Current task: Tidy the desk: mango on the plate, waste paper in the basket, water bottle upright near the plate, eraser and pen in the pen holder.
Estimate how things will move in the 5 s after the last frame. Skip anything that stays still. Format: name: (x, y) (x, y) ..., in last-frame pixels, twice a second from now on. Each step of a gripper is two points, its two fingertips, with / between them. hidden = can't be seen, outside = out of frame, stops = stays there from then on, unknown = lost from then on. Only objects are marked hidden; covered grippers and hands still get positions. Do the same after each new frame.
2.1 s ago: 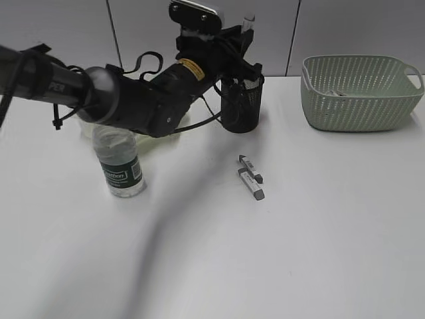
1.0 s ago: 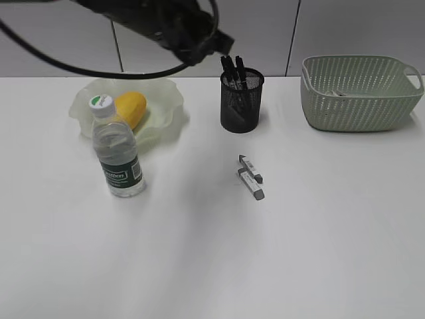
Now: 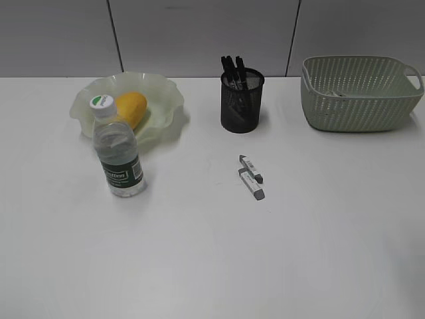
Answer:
grey and white eraser: (251, 169) (251, 169) (251, 169) (251, 156) (250, 130) (242, 39) hidden hidden hidden hidden hidden
robot's left gripper: outside outside outside outside outside outside outside outside outside outside (179, 144)/(200, 153)
robot's right gripper: outside (277, 129)/(300, 121) (247, 153)/(267, 148) (236, 160)/(251, 155) (238, 114)/(243, 113) (238, 14)/(243, 13) (238, 55)/(263, 49) (392, 165)/(417, 153) outside stops

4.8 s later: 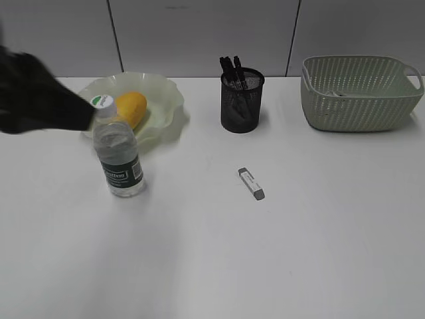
grey and white eraser: (251, 184) (251, 184) (251, 184) (251, 182) (253, 176) (288, 71) hidden hidden hidden hidden hidden
robot's left gripper: (61, 110)/(79, 117) (233, 148)/(262, 155) (238, 169)/(263, 168) (238, 176)/(259, 174) (246, 173)/(254, 173) (298, 38)/(307, 39) (246, 33)/(254, 33) (243, 50)/(262, 52) outside (52, 58)/(53, 59) outside

